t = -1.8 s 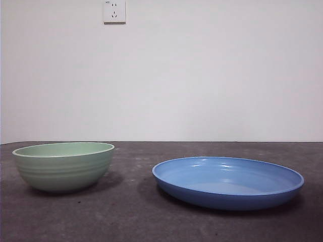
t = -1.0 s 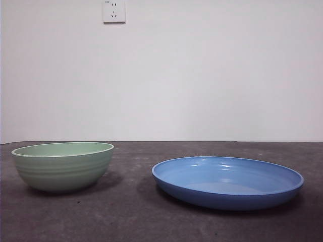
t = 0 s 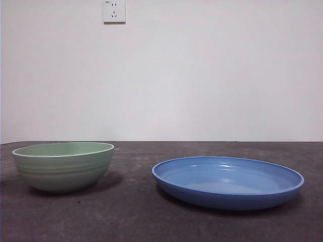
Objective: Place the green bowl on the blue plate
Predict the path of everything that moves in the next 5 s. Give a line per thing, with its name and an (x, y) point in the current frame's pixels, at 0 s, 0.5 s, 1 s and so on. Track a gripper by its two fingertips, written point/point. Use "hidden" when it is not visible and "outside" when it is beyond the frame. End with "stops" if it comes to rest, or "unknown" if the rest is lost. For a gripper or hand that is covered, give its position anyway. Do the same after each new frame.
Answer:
green bowl: (63, 167) (63, 167) (63, 167) (63, 167) (63, 167) (63, 167) (63, 167) (63, 167) (69, 160) (110, 112) (181, 85)
left gripper: outside outside (57, 7)/(59, 4) (40, 30)/(51, 21) (13, 66)/(58, 33) (1, 135)/(48, 119) (7, 170)/(55, 160) (18, 174)/(43, 169) (32, 160)/(40, 158) (75, 112)/(81, 110) (145, 93)/(150, 90)

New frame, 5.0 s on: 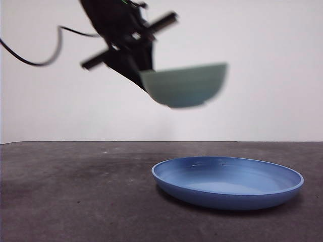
green bowl: (184, 85) (223, 144) (224, 159) (222, 165) stops
left gripper: (148, 93)/(153, 91) (181, 145)/(185, 143) (181, 159)/(187, 158) (167, 159)/(202, 149) (145, 104)/(199, 86) outside outside outside outside outside outside

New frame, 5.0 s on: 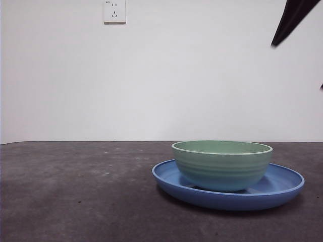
green bowl: (222, 165) (222, 165) (222, 165) (222, 165) (213, 151) (163, 139) (144, 153) (141, 163) stops
blue plate: (228, 183) (228, 183) (228, 183) (228, 183) (220, 168) (167, 157) (146, 171) (143, 180) stops
right gripper: (273, 47)/(321, 89) (268, 104)/(313, 134) (274, 154)/(305, 173) (270, 176)/(287, 180) (266, 160)/(273, 161) (219, 149)/(225, 150) (199, 164)/(207, 165) (204, 137)/(219, 143) (240, 53)/(279, 71) outside outside

